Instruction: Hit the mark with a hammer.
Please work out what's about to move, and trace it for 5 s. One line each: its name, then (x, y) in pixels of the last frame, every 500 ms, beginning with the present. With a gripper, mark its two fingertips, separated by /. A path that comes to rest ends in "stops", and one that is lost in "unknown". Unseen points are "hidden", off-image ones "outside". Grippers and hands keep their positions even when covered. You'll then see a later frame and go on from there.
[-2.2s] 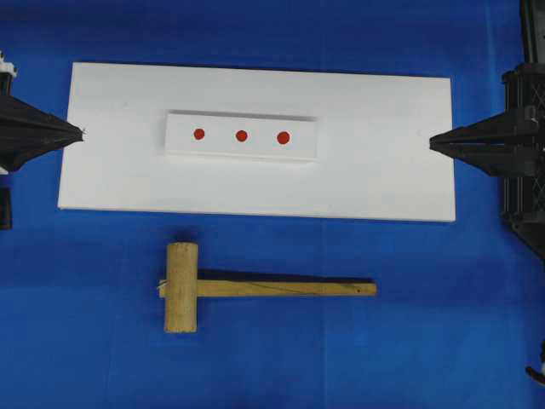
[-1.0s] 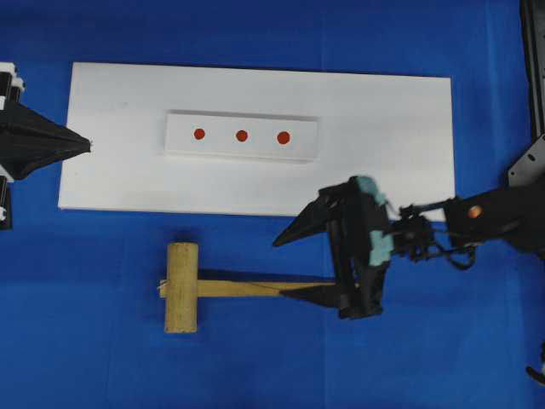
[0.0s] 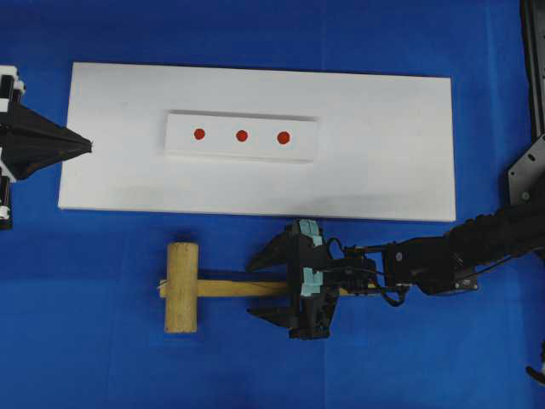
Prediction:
wooden mallet: (255, 288) (257, 285) (258, 272) (260, 218) (263, 167) (268, 126) (256, 131) (250, 147) (249, 145) stops
left gripper: (92, 144)/(92, 150) (91, 144)/(91, 150) (90, 144)/(90, 150) (90, 143)/(90, 149) (90, 143)/(90, 149) (90, 143)/(90, 149) (89, 142)/(89, 148) (84, 140)/(84, 147) (85, 122)/(79, 160) (115, 114)/(110, 162) (151, 111)/(150, 159)
right gripper: (246, 268)/(247, 311) (245, 272)/(247, 301) (245, 263)/(247, 282) (247, 209)/(248, 228) (250, 157)/(250, 176) (252, 116)/(253, 135) (236, 120)/(242, 143) (229, 137)/(238, 158) (228, 136)/(237, 157) stops

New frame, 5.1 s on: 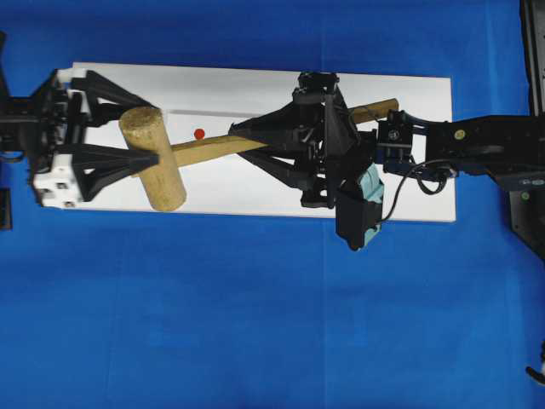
wooden mallet: (248, 141) (247, 140) (246, 139) (245, 140) (245, 144) (244, 149) (244, 150) (244, 153) (245, 156) (246, 154) (267, 155)
left gripper: (158, 111)/(158, 158) (170, 117)/(170, 153) (177, 121)/(176, 150) (176, 123)/(176, 153) (174, 130)/(174, 165) (174, 136)/(172, 173) (174, 137)/(172, 174) (174, 138)/(172, 175) (173, 137)/(171, 178) (170, 124)/(167, 181) (100, 117)/(95, 176)
right gripper: (228, 132)/(237, 153) (228, 130)/(236, 151) (229, 130)/(235, 152) (234, 123)/(238, 156) (244, 111)/(247, 160) (244, 118)/(244, 168) (238, 126)/(238, 176) (236, 138)/(236, 171) (236, 149)/(236, 164) (240, 148)/(240, 161) (261, 149)/(261, 162)

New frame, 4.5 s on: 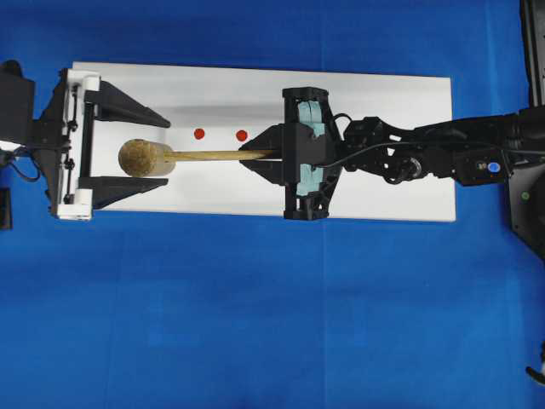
wooden mallet: (246, 154) (267, 155) (270, 143) (272, 131) (278, 128) (284, 131) (299, 111) (319, 115) (329, 131) (341, 136) (362, 121)
left gripper: (170, 124)/(168, 181) (100, 117)/(96, 176) (87, 118)/(83, 177) (75, 120)/(70, 179) (70, 120)/(66, 179) stops
right gripper: (239, 148)/(239, 161) (260, 149)/(260, 162) (263, 136)/(262, 149) (266, 123)/(263, 137) (272, 121)/(268, 134) (280, 124)/(276, 138) (297, 105)/(292, 118) (317, 108)/(311, 122) (326, 123)/(320, 138) (338, 129)/(332, 144) (359, 114)/(352, 129)

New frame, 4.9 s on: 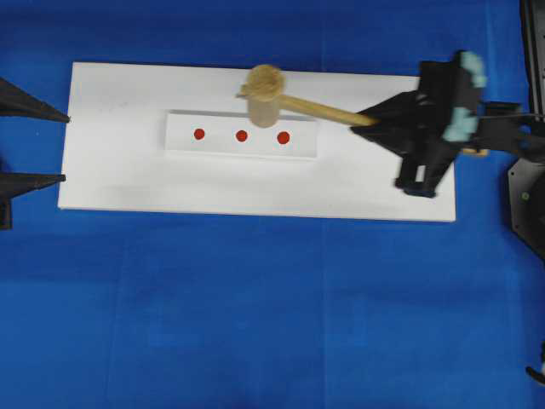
wooden mallet: (360, 120) (368, 122) (375, 124) (383, 126) (345, 134) (306, 142) (287, 145) (279, 145) stops
left gripper: (70, 119)/(66, 177) (70, 119)/(66, 177) (70, 119)/(66, 177) (70, 118)/(66, 177) (70, 118)/(66, 177) (70, 118)/(66, 177) (82, 114)/(80, 172) (103, 107)/(103, 163) (135, 101)/(138, 156) (177, 97)/(180, 151) (194, 102)/(197, 147)
right gripper: (357, 113)/(350, 129) (364, 115)/(357, 130) (372, 117)/(365, 132) (380, 119)/(372, 134) (342, 127)/(335, 142) (304, 135)/(298, 150) (284, 138)/(278, 153) (276, 138)/(271, 153) stops

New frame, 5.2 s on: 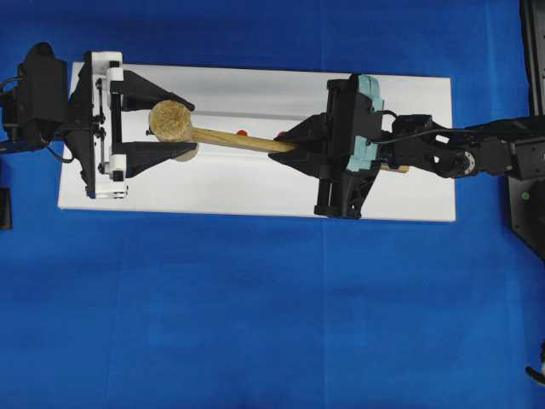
wooden mallet: (276, 147) (274, 151) (266, 164) (265, 163) (264, 163) (263, 163) (262, 164) (279, 166) (298, 166) (299, 185) (283, 233)
left gripper: (194, 107)/(197, 146) (194, 111)/(197, 148) (191, 114)/(195, 151) (191, 133)/(196, 145) (191, 141)/(196, 143) (191, 140)/(196, 141) (190, 139)/(195, 139) (174, 142)/(178, 144) (135, 140)/(142, 148) (119, 127)/(130, 148) (129, 102)/(138, 142)
right gripper: (273, 139)/(268, 155) (271, 142)/(268, 158) (272, 125)/(266, 174) (269, 128)/(264, 177) (263, 138)/(261, 177) (260, 150)/(259, 174) (258, 154)/(259, 173) (273, 156)/(274, 175) (292, 157)/(293, 176) (297, 175)/(297, 194) (282, 223)/(282, 242)

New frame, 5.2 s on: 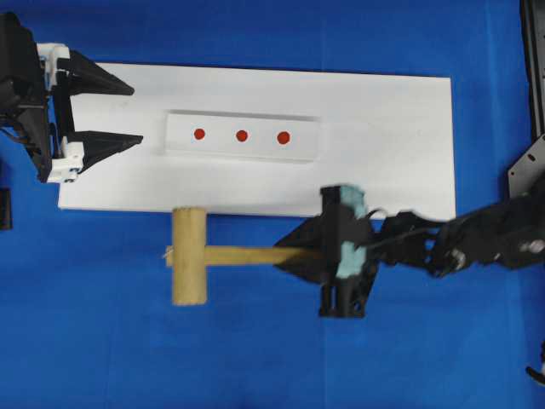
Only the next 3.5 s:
wooden mallet: (274, 256) (256, 284) (251, 294) (255, 292) (259, 292) stops
right gripper: (273, 245)/(273, 265) (256, 274)/(256, 293) (254, 284)/(254, 302) (261, 283)/(260, 303) (265, 277)/(264, 309) (268, 262)/(268, 310) (271, 220)/(270, 270) (277, 134)/(267, 182)

